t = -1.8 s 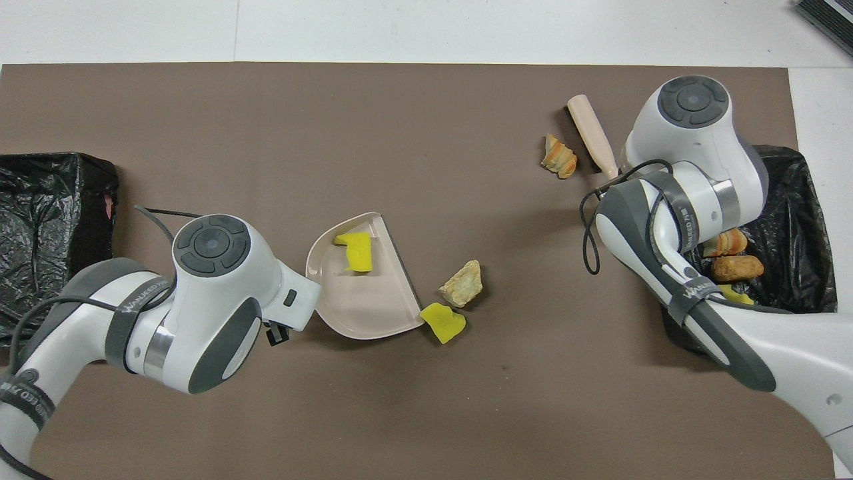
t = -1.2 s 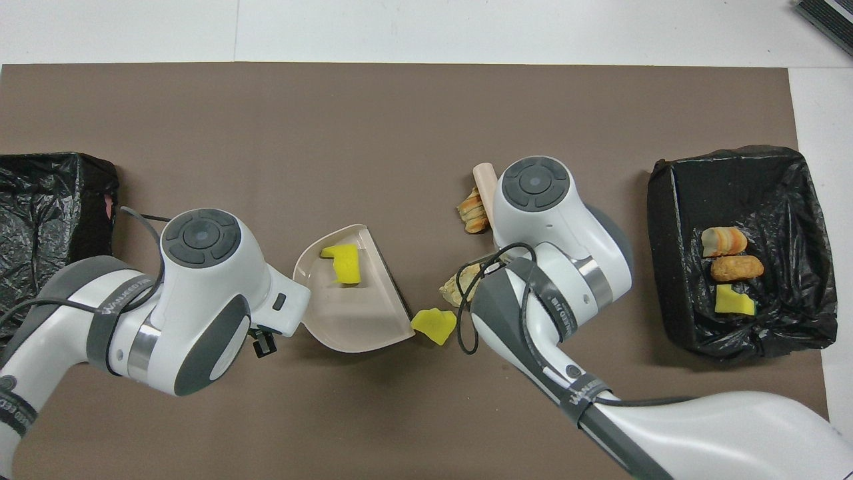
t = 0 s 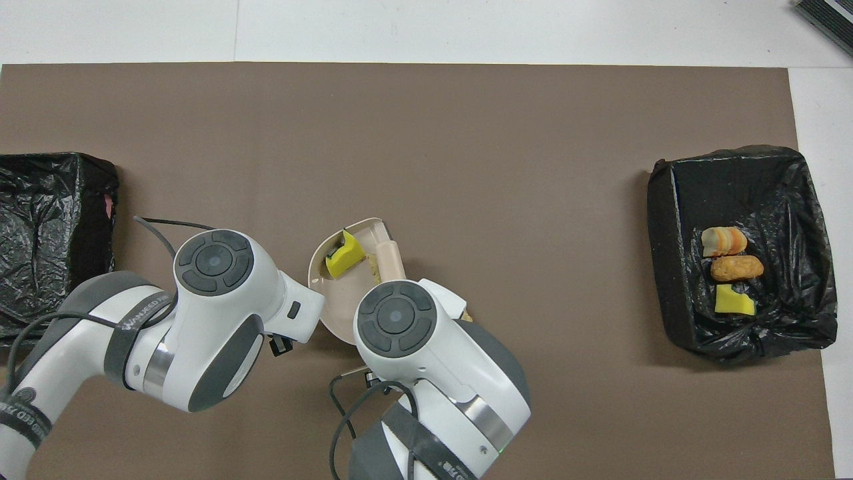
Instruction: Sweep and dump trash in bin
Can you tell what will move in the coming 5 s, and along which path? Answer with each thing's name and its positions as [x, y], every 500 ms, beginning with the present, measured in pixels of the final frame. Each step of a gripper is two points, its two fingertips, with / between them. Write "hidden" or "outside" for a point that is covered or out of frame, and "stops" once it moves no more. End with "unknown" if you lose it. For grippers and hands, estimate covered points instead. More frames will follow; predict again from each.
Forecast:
beige dustpan: [344, 288] [341, 293] [329, 317] [332, 319] [333, 320] [332, 318] [332, 312] [329, 302] [325, 293] [311, 281] [284, 277]
beige hand brush: [401, 323] [458, 328] [491, 357] [469, 365] [427, 357] [388, 356] [365, 367] [347, 353] [354, 339] [375, 341] [390, 356]
yellow-green sponge piece: [345, 256] [343, 256] [336, 277] [339, 279] [336, 287] [335, 285] [337, 276] [341, 256] [359, 248] [346, 241] [314, 236]
yellow sponge piece: hidden [428, 352] [432, 351] [424, 353] [405, 353] [391, 355] [385, 354] [365, 334] [366, 323] [355, 315] [330, 310]
striped croissant piece: hidden [381, 279] [373, 304] [376, 304] [351, 311] [324, 312] [317, 297] [318, 271] [325, 259] [313, 248] [282, 243]
pale bread piece: [453, 313] hidden [449, 316] [431, 313] [392, 316] [352, 324] [332, 327] [321, 312] [326, 300] [335, 292] [311, 288]
robot's left gripper: [280, 327]/[274, 311] [268, 321]/[264, 304] [256, 338]/[254, 321] [262, 345]/[260, 328] [263, 345]/[260, 327] [262, 343]/[259, 326] [262, 338]/[258, 321] [260, 332]/[256, 316] [257, 326]/[252, 309] [248, 322]/[243, 306] [217, 318]/[211, 301]
robot's right gripper: [427, 372]/[412, 376] [481, 386]/[465, 389] [510, 409]/[495, 411] [504, 412]/[489, 413] [435, 402]/[421, 404] [397, 401]/[383, 403] [380, 413]/[366, 416] [361, 403]/[345, 405] [366, 394]/[350, 397] [393, 397]/[376, 400] [416, 405]/[401, 407]

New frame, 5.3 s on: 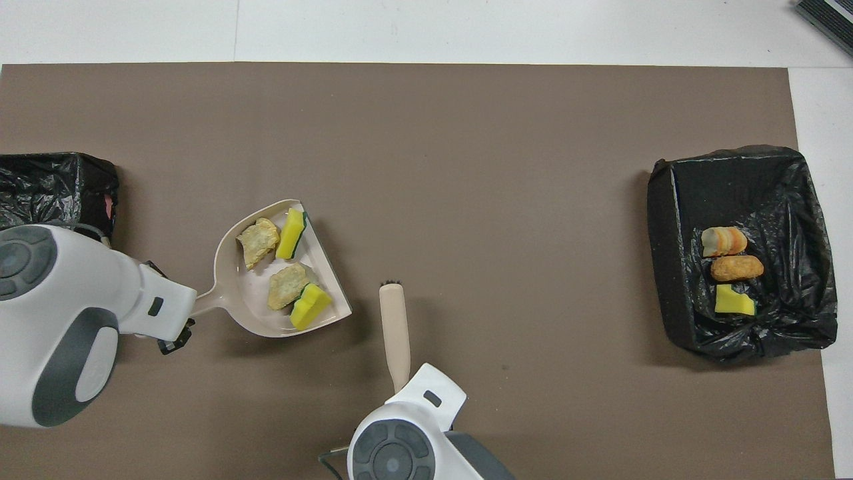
beige dustpan: [264, 275] [174, 273] [61, 261] [0, 256] hidden hidden hidden hidden hidden hidden [32, 164]
beige hand brush: [399, 368] [393, 398] [390, 396] [398, 382] stops
yellow-green sponge piece: [291, 233] [199, 231] [70, 211] hidden hidden [25, 218] [34, 232] stops
yellow sponge piece: [311, 307] [225, 306] [108, 290] [8, 281] hidden hidden hidden hidden [0, 245] [0, 233] [4, 230]
striped croissant piece: [259, 241] [164, 244] [31, 231] hidden hidden hidden [42, 208] [52, 208] stops
pale bread piece: [288, 285] [199, 286] [78, 272] [0, 253] hidden hidden [40, 268] stops
robot's left gripper: [186, 322]/[180, 305] [82, 342]/[74, 325] outside outside outside outside outside outside outside outside outside
robot's right gripper: [416, 423]/[400, 425] [401, 451]/[386, 452] [399, 444]/[385, 444] [408, 428]/[394, 428] [408, 425]/[392, 426] [417, 406]/[377, 407] [463, 348]/[407, 345] [585, 250]/[526, 239] [721, 214]/[651, 204] [742, 218]/[668, 207] [743, 217]/[670, 205]

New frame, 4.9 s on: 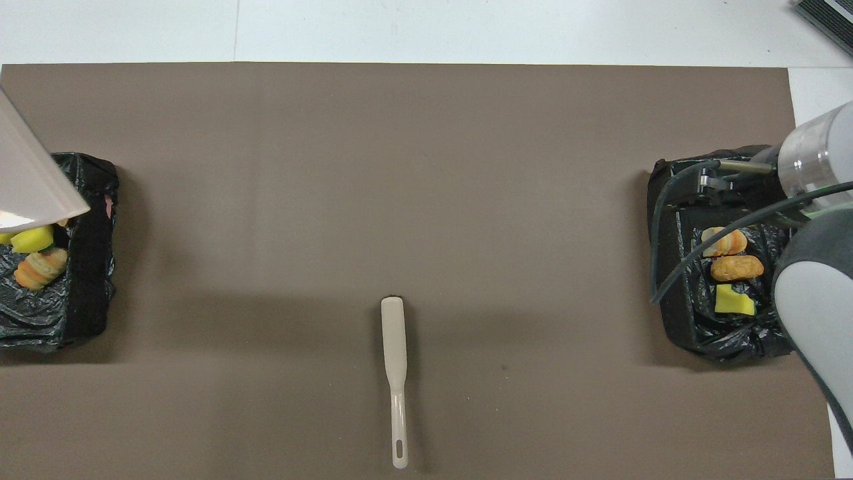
beige dustpan: [7, 167] [134, 154] [298, 162] [376, 169] [407, 190] [410, 207] stops
yellow sponge piece: [3, 232] [10, 223] hidden [12, 217] [12, 217] [12, 217] [12, 217] [12, 217] hidden [12, 217] [12, 217]
robot's left gripper: outside [73, 227]/[50, 216] [271, 234]/[251, 229] [368, 230]/[351, 228] [403, 251]/[387, 249] [409, 264]/[393, 263] [414, 263]/[390, 262] [374, 221]/[323, 227] [290, 206]/[237, 212] [182, 212]/[124, 211] [112, 215]/[48, 214]
robot's right gripper: [742, 217]/[668, 206] [745, 224]/[671, 212] [755, 222]/[680, 209] [754, 222]/[680, 208] [759, 222]/[685, 207] [768, 221]/[694, 205] stops

